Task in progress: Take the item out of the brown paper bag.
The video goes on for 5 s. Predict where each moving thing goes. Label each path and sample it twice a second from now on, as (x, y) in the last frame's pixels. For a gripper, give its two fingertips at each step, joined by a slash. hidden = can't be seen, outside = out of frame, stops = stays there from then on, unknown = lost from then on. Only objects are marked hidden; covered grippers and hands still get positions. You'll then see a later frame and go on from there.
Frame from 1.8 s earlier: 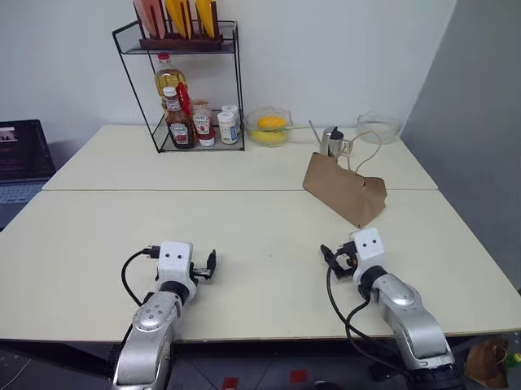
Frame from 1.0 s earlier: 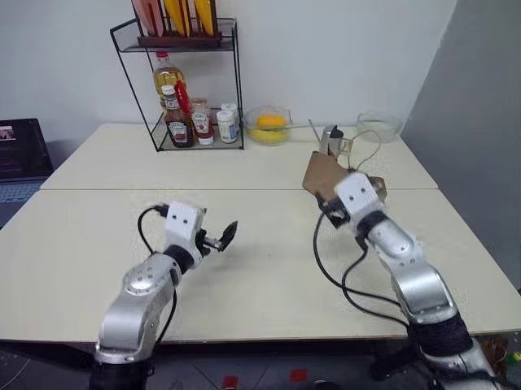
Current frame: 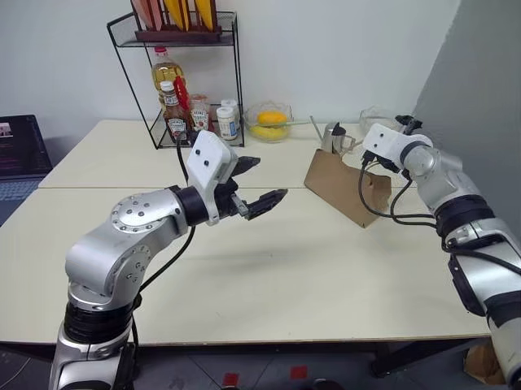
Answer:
brown paper bag: (344, 188) (344, 188) (344, 188) (344, 188) (345, 186) (334, 179) (298, 171) (271, 176) (258, 190) (275, 188) (280, 193)
left gripper: (287, 191)/(260, 160) (297, 185)/(269, 154) (300, 177)/(271, 146) (300, 170)/(270, 140) (299, 168)/(268, 138) (288, 172)/(257, 142) (266, 186)/(233, 161) (249, 192)/(214, 169) (240, 190)/(203, 166) (238, 187)/(200, 165) (238, 186)/(199, 164)
right gripper: (366, 150)/(396, 119) (365, 161)/(387, 129) (359, 151)/(381, 118) (355, 147)/(376, 114) (356, 142)/(367, 126) (339, 132)/(345, 126) (300, 108)/(306, 102) (274, 108)/(280, 101) (261, 127)/(266, 120) (260, 128)/(267, 121) (264, 143)/(270, 135)

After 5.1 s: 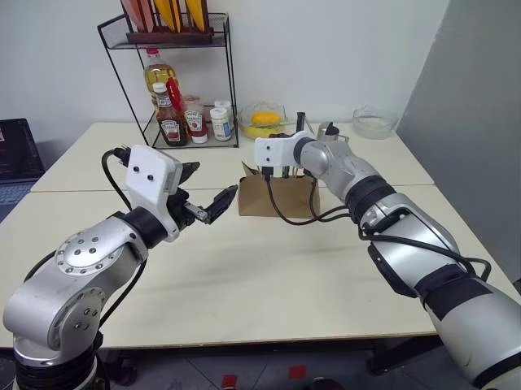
brown paper bag: (280, 193) (280, 193) (280, 193) (280, 193) (281, 195) (286, 203) (289, 214) (291, 225) (292, 230) stops
left gripper: (238, 185)/(199, 163) (238, 183)/(203, 159) (252, 158)/(227, 128) (277, 166)/(260, 146) (278, 179)/(270, 170) (284, 216)/(279, 208) (286, 249)/(287, 231) (287, 282)/(294, 253) (291, 294)/(299, 266) (293, 285)/(298, 268) (295, 276)/(298, 269)
right gripper: (265, 146)/(270, 138) (270, 156)/(274, 111) (297, 169)/(318, 133) (306, 206)/(331, 178) (314, 213)/(341, 187) (318, 225)/(343, 197) (326, 242)/(351, 214) (335, 260)/(358, 231) (336, 278)/(356, 248) (332, 296)/(349, 264) (327, 315)/(343, 279)

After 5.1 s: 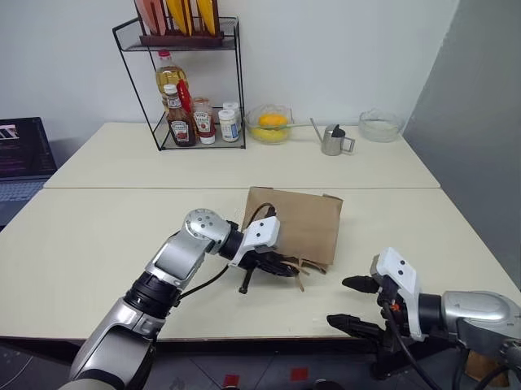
brown paper bag: (292, 230) (292, 230) (292, 230) (292, 229) (291, 228) (291, 225) (291, 221) (288, 220) (289, 221) (291, 220) (294, 219)
left gripper: (296, 275)/(298, 270) (296, 275)/(300, 265) (296, 281)/(293, 272) (299, 270)/(302, 254) (303, 233)/(303, 228) (303, 192)/(302, 188) (302, 148)/(303, 144) (306, 152)/(306, 148) (304, 148)/(304, 144) (305, 148)/(305, 144) (308, 150)/(308, 146)
right gripper: (326, 319)/(342, 282) (326, 312)/(341, 276) (326, 312)/(342, 276) (309, 314)/(324, 278) (282, 309)/(292, 283) (278, 303)/(282, 291) (288, 298)/(291, 287) (287, 250)/(299, 214) (260, 245)/(278, 212) (271, 235)/(290, 208) (281, 233)/(297, 203)

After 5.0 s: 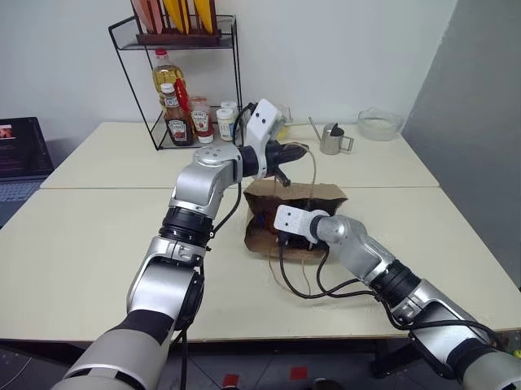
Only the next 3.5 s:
brown paper bag: (294, 219) (296, 220) (296, 223) (294, 231) (296, 223) (292, 214) stops
orange drink bottle with blue cap: (294, 224) (296, 224) (298, 228) (301, 213) (383, 141) (396, 238) stops
left gripper: (308, 150)/(308, 146) (309, 147)/(309, 143) (307, 149)/(307, 145) (292, 156)/(291, 151) (282, 157)/(282, 152) (282, 149)/(281, 145) (278, 152)/(277, 148) (262, 172)/(242, 162)
right gripper: (281, 233)/(297, 203) (286, 233)/(299, 206) (290, 240)/(301, 212) (282, 225)/(294, 193) (358, 150)/(392, 114) (383, 248)/(391, 221) (379, 249)/(391, 214) (334, 204)/(356, 168)

